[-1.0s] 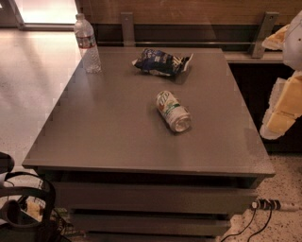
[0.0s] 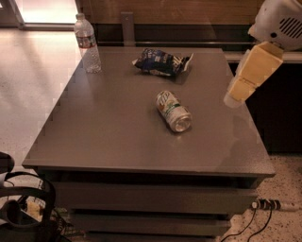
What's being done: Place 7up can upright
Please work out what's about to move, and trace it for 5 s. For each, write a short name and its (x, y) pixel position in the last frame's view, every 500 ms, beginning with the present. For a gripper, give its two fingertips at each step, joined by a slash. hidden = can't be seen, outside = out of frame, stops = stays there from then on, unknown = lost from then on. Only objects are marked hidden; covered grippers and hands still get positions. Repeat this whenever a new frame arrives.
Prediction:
robot gripper with yellow fingers: (230, 103)/(251, 33) (193, 93)/(238, 48) (175, 88)/(232, 61) (168, 86)/(228, 68) (161, 88)/(219, 69) (152, 97)/(207, 80) (150, 107)/(205, 89) (152, 115)/(199, 97) (163, 119)/(187, 105) (163, 118)/(187, 104) (164, 117)/(186, 103)

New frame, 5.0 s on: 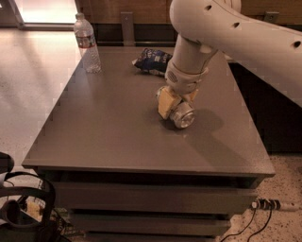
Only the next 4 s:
7up can: (176, 107) (180, 97) (186, 87) (183, 93) (182, 99) (182, 103) stops
robot gripper with yellow fingers: (164, 117)/(186, 103) (167, 108)/(185, 92) (173, 97)/(185, 80) (170, 103)/(181, 84) (170, 109)/(180, 90) (171, 113)/(180, 93) stops

